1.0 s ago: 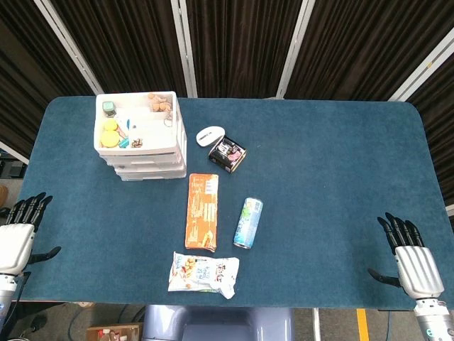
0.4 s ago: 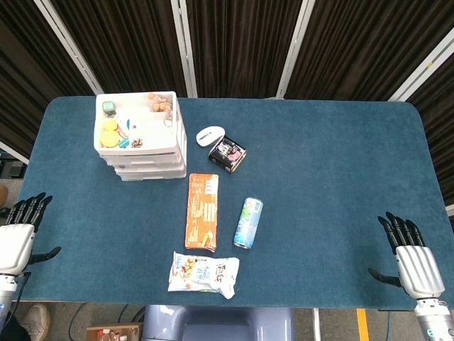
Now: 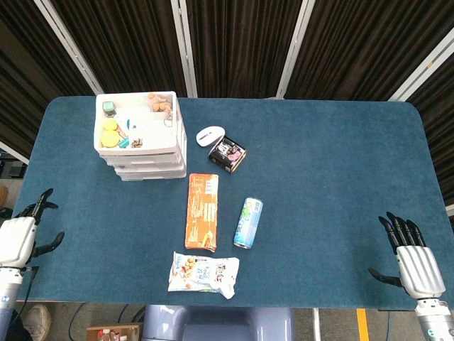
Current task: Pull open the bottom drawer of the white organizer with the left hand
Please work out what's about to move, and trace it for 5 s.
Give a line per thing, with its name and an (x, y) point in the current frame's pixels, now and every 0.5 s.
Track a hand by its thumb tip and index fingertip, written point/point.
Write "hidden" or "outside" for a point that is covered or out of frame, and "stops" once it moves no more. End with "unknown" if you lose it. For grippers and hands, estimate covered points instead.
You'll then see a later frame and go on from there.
clear plastic drawer: (151, 166) (151, 166) (151, 166) (151, 166) (151, 166) (151, 166) (151, 166) (152, 167) (154, 172) (154, 180) (154, 182)
white marker with blue cap: hidden hidden hidden hidden hidden hidden hidden hidden hidden (151, 182) (151, 193)
left robot hand: (63, 233)/(52, 189) (84, 210)/(82, 185) (130, 202)/(128, 183) (144, 197)/(141, 181) (159, 193)/(155, 178) (165, 193)/(159, 178) (167, 192)/(162, 178) (169, 191)/(164, 178) (170, 196)/(168, 184) (167, 209)/(168, 197) (164, 221)/(164, 203)

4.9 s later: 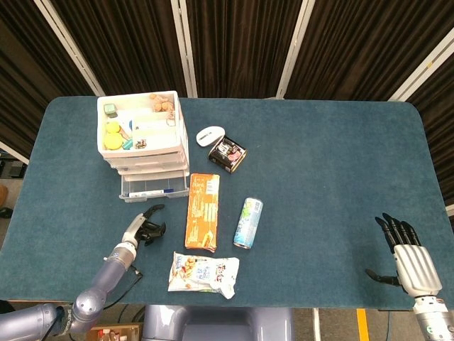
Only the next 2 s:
clear plastic drawer: (154, 182) (154, 182) (154, 183) (154, 188) (155, 197)
white marker with blue cap: (151, 193) (151, 193) (151, 194) (152, 200) (152, 210)
left robot hand: (165, 223)/(164, 206) (161, 212)/(165, 193) (156, 206)/(159, 190) (157, 210)/(161, 200) (156, 216)/(162, 210)

